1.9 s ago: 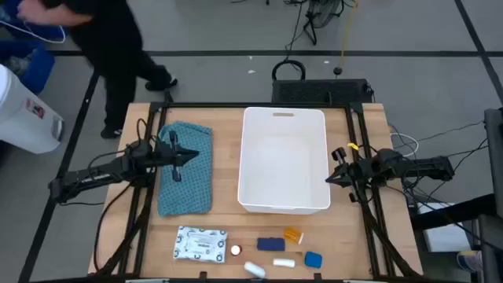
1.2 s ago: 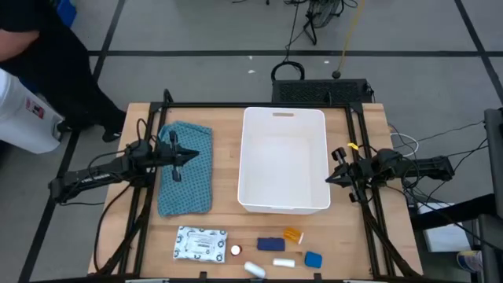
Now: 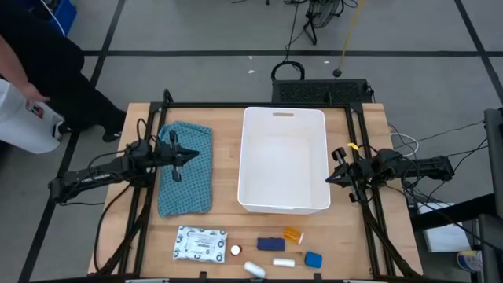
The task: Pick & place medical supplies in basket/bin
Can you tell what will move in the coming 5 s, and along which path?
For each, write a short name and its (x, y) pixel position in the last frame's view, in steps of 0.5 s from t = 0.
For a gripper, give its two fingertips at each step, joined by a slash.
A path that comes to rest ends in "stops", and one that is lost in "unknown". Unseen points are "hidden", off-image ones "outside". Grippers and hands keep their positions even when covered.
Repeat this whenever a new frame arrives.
robot's right gripper: (326, 181)/(326, 181) (326, 181)/(326, 181) (328, 179)/(328, 179) (345, 171)/(343, 165) (330, 198)/(322, 185) (333, 253)/(324, 239) (320, 276)/(315, 261) (315, 276)/(314, 263) (315, 270)/(315, 257) stops

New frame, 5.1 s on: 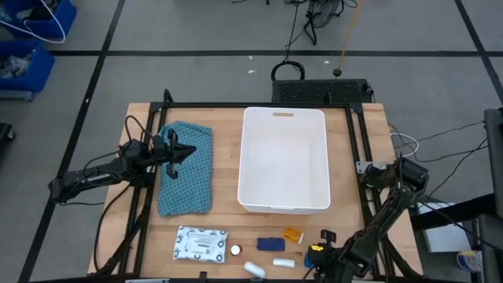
blue bandage roll: (312, 260) (311, 261) (307, 256) (294, 232) hidden (347, 184) (347, 164) (348, 168) (348, 177) (348, 173) (348, 172)
robot's right gripper: (313, 265)/(313, 259) (313, 265)/(313, 259) (312, 259)/(310, 252) (313, 201)/(313, 198) (322, 233)/(322, 232) (357, 212)/(357, 211) (348, 186)/(351, 180) (346, 214)/(348, 207) (316, 246)/(317, 239) (304, 269)/(304, 260) (286, 274)/(285, 264)

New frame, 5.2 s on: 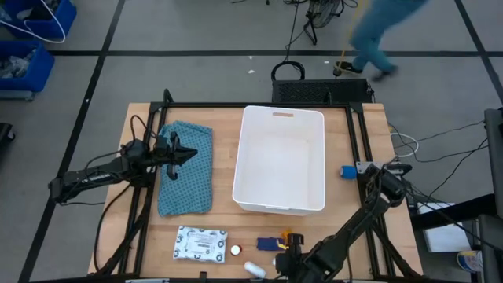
white gauze roll: (284, 263) (284, 263) (284, 263) (284, 263) (284, 263) (287, 258) (299, 236) (306, 212) (296, 181) (285, 149) hidden
robot's right gripper: (283, 274)/(283, 259) (284, 276)/(284, 262) (286, 272)/(286, 259) (286, 271)/(286, 263) (286, 269)/(286, 266) (286, 267)/(286, 263) (297, 252)/(296, 249) (304, 206)/(304, 203) (291, 163)/(292, 160) (284, 147)/(284, 145) (286, 146)/(286, 144)

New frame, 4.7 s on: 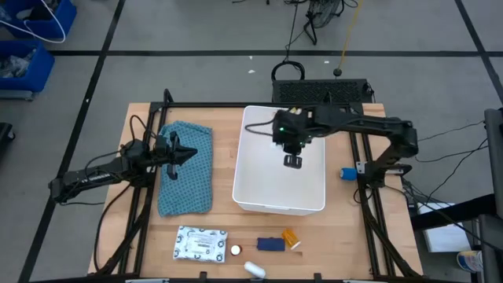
robot's right gripper: (284, 150)/(285, 147) (284, 150)/(284, 148) (280, 151)/(279, 149) (287, 159)/(287, 157) (289, 163)/(289, 161) (288, 157)/(287, 148) (290, 144)/(290, 137) (302, 128)/(302, 128) (318, 134)/(318, 134) (314, 152)/(314, 152) (312, 163)/(312, 163)

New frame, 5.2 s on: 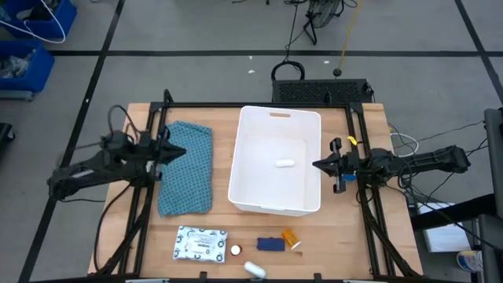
robot's left gripper: (186, 150)/(186, 152) (191, 160)/(190, 162) (205, 201)/(204, 202) (206, 236)/(204, 242) (206, 244)/(199, 263) (206, 236)/(200, 252) (196, 248)/(190, 267) (193, 252)/(188, 270) (194, 247)/(190, 266) (198, 243)/(195, 256) (195, 251)/(195, 251)

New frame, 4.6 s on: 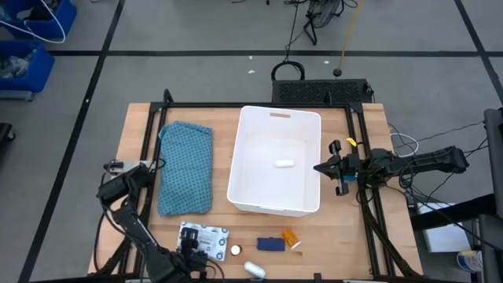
patterned pack of wipes: (202, 241) (202, 239) (202, 237) (195, 219) (188, 201) (174, 200) (167, 213) (169, 229) stops
robot's left gripper: (198, 245)/(196, 254) (193, 248)/(193, 248) (192, 244)/(192, 244) (194, 240)/(194, 240) (186, 204)/(186, 205) (166, 162)/(166, 162) (175, 177)/(174, 182) (186, 214)/(186, 232) (194, 218)/(198, 233) (189, 216)/(199, 227) (186, 221)/(196, 232)

